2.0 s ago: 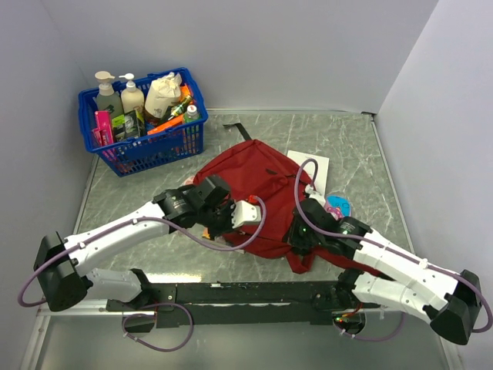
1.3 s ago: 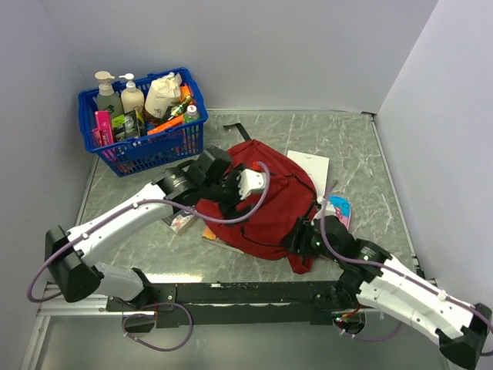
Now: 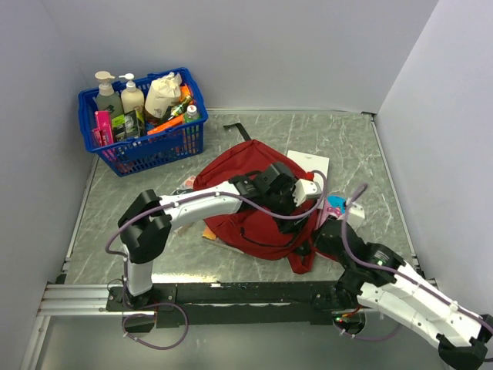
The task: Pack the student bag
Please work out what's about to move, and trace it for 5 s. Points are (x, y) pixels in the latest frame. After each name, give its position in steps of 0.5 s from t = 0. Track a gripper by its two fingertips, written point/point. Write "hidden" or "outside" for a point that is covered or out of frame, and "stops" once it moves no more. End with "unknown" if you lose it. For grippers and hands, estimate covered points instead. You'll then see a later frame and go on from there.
robot's left gripper: (292, 212)/(299, 232) (299, 233)/(299, 233) (289, 220)/(289, 220) (278, 203)/(278, 203) (275, 167)/(275, 167) (264, 198)/(264, 198) (265, 199)/(265, 200) (257, 202)/(267, 221) (252, 186)/(271, 208) (256, 200)/(274, 223) (252, 197)/(265, 212)
robot's right gripper: (313, 234)/(317, 235) (315, 229)/(321, 231) (309, 218)/(321, 223) (297, 219)/(308, 223) (302, 225)/(302, 225) (289, 206)/(306, 205) (276, 201)/(290, 187) (276, 195)/(288, 182) (276, 192)/(288, 181) (276, 186)/(288, 177) (278, 183)/(289, 175)

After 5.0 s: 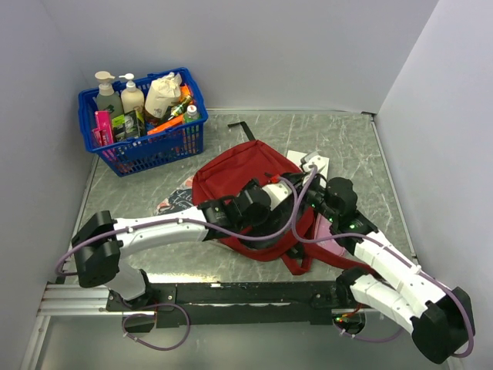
red backpack: (253, 200) (254, 200) (257, 194) (227, 194) (146, 185) (120, 211) (124, 229) (137, 217) (169, 206) (190, 207) (194, 210)
robot's left gripper: (252, 197)/(267, 215) (262, 197)/(262, 197) (243, 150)/(243, 150) (210, 125)/(210, 125) (102, 92)/(102, 92) (87, 127)/(87, 127) (152, 171)/(152, 171) (160, 159)/(160, 159) (132, 133)/(132, 133) (158, 175)/(158, 175) (193, 199)/(193, 199)
robot's right gripper: (277, 184)/(288, 175) (284, 178)/(298, 171) (321, 154)/(338, 156) (298, 170)/(308, 171) (281, 182)/(294, 182) (267, 198)/(280, 199) (253, 218)/(265, 219) (248, 212)/(259, 214) (244, 210)/(256, 210) (253, 219)/(267, 220) (247, 220)/(258, 223)

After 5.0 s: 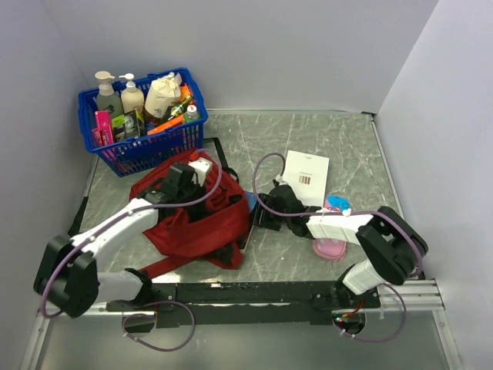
red backpack: (194, 210) (195, 209) (195, 206) (194, 205) (198, 208) (197, 203) (198, 210) (202, 206) (200, 203) (204, 204) (207, 206)
blue Jane Eyre book: (232, 219) (231, 218) (230, 217) (230, 215) (234, 215) (261, 193) (259, 159) (250, 220) (245, 220) (246, 219) (245, 213)
robot's left gripper: (193, 199)/(193, 199) (206, 207)/(206, 207) (209, 203)/(209, 203) (210, 203)/(210, 203) (207, 197)/(207, 197) (193, 171)/(193, 171) (200, 190)/(200, 190) (217, 185)/(217, 185) (231, 193)/(231, 193) (228, 191)/(228, 191) (225, 198)/(225, 198)
robot's right gripper: (247, 220)/(258, 223) (242, 217)/(253, 222) (241, 211)/(250, 218) (239, 208)/(244, 212) (247, 210)/(249, 211) (262, 184)/(264, 184) (270, 155)/(272, 155) (260, 213)/(261, 213) (254, 208)/(255, 208) (258, 207)/(259, 209) (255, 194)/(255, 195)

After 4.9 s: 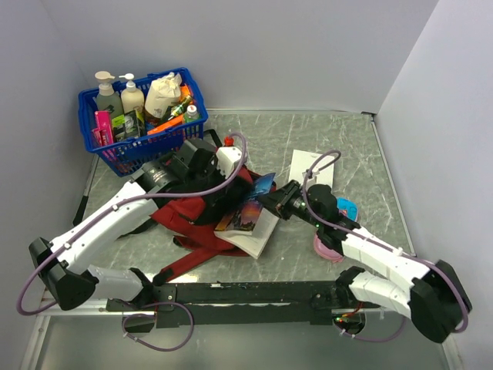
red backpack: (207, 206) (208, 207) (209, 208) (209, 208) (208, 203) (204, 198) (186, 204) (155, 216) (142, 217) (146, 217) (146, 217)
blue Jane Eyre book: (246, 213) (237, 213) (229, 213) (229, 215) (215, 211) (206, 207) (193, 213) (162, 224) (143, 224) (150, 221) (150, 221)
robot's left gripper: (226, 194)/(226, 194) (222, 210)/(222, 210) (222, 191)/(222, 191) (222, 190)/(222, 190) (221, 187)/(221, 187) (209, 176)/(209, 176) (164, 160)/(164, 160) (106, 147)/(106, 147) (98, 155)/(98, 155) (102, 155)/(102, 155) (104, 155)/(104, 155)
robot's right gripper: (257, 197)/(258, 198) (251, 183)/(252, 185) (230, 208)/(238, 212) (241, 218)/(241, 218) (229, 227)/(229, 227) (201, 210)/(206, 211) (257, 187)/(260, 189) (234, 193)/(248, 196) (205, 187)/(220, 188) (210, 187)/(223, 188) (209, 187)/(218, 188)

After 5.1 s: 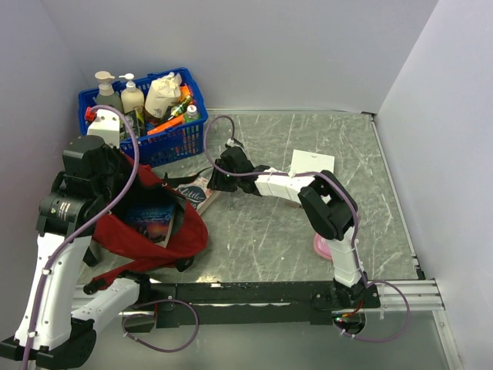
red backpack: (146, 217) (146, 217) (153, 218) (163, 219) (173, 220) (177, 221) stops
blue Jane Eyre book: (150, 221) (150, 221) (157, 221) (167, 220) (178, 219) (182, 218) stops
floral Little Women book: (189, 201) (189, 201) (203, 204) (225, 211) (246, 217) (251, 228) (248, 235) (246, 235) (243, 234) (238, 234) (236, 231)
robot's left gripper: (104, 155)/(104, 155) (105, 155)/(105, 155) (111, 156)/(111, 156) (140, 171)/(140, 171) (150, 179)/(150, 179) (178, 188)/(178, 188) stops
robot's right gripper: (208, 187)/(216, 188) (208, 186)/(211, 187) (222, 188)/(222, 188) (269, 177)/(269, 177) (269, 189)/(269, 189) (266, 205)/(266, 205) (265, 221)/(274, 221) (261, 228)/(269, 230) (252, 219)/(259, 221) (248, 234)/(251, 235) (254, 217)/(254, 217)

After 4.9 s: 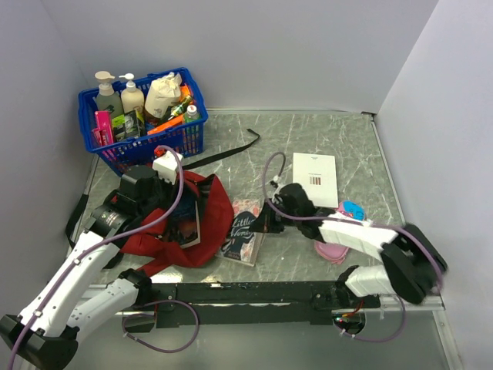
floral Little Women book: (241, 232) (223, 230) (208, 227) (196, 223) (186, 221) (186, 223) (185, 221) (181, 219) (176, 217) stops
robot's left gripper: (175, 188)/(175, 188) (175, 187)/(175, 187) (176, 187)/(176, 187) (183, 194)/(183, 194) (188, 198)/(188, 198) (188, 197)/(188, 197) (190, 195)/(190, 195) (193, 192)/(193, 192) (192, 193)/(192, 193) (195, 191)/(195, 191) (192, 189)/(192, 189)
robot's right gripper: (251, 228)/(251, 228) (233, 198)/(233, 198) (217, 230)/(217, 230) (202, 210)/(203, 210) (189, 207)/(189, 207) (207, 222)/(214, 223) (204, 233)/(205, 233) (180, 217)/(180, 217) (211, 221)/(211, 221) (178, 220)/(178, 220) (215, 216)/(224, 217)

